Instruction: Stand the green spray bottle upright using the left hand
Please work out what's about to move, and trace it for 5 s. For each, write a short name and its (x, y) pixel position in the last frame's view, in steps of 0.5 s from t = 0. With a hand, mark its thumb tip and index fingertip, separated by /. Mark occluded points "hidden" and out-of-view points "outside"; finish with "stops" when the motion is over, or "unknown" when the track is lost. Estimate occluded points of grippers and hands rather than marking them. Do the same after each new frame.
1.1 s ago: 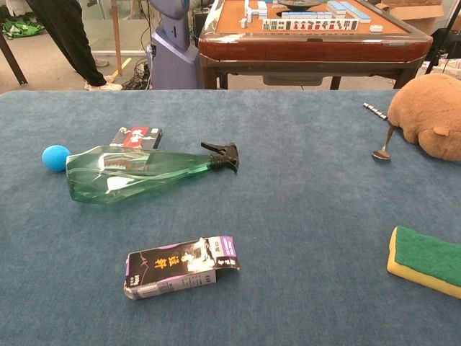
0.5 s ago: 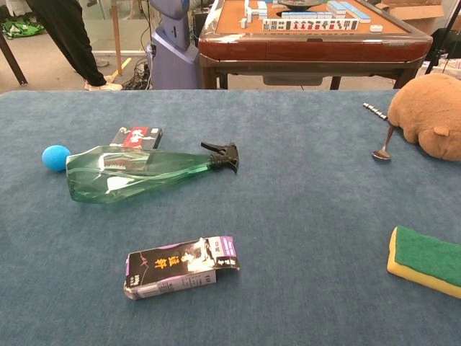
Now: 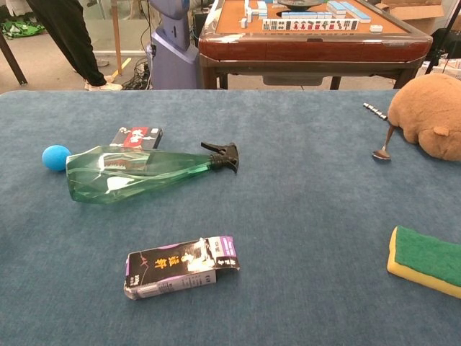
green spray bottle: (144, 172) (144, 172) (144, 172) (144, 172) (144, 172) (144, 172) (145, 174) (172, 157) (194, 125) (190, 111) (169, 118)
left robot hand: outside (49, 144)/(89, 76) (119, 157)/(154, 109) (181, 154)/(184, 126) (194, 154)/(179, 137) (192, 169)/(175, 151) (181, 185)/(177, 154) (200, 167)/(199, 132) (216, 118)/(206, 83) (204, 96)/(188, 62) (176, 101)/(165, 61)

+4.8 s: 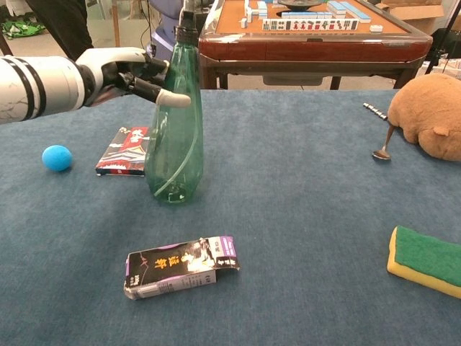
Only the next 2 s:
green spray bottle: (178, 118) (155, 119) (161, 125) stops
left robot hand: (189, 102)/(173, 68) (156, 100)/(153, 50) (158, 108)/(149, 78) (118, 123)/(123, 80) (94, 132)/(108, 81)

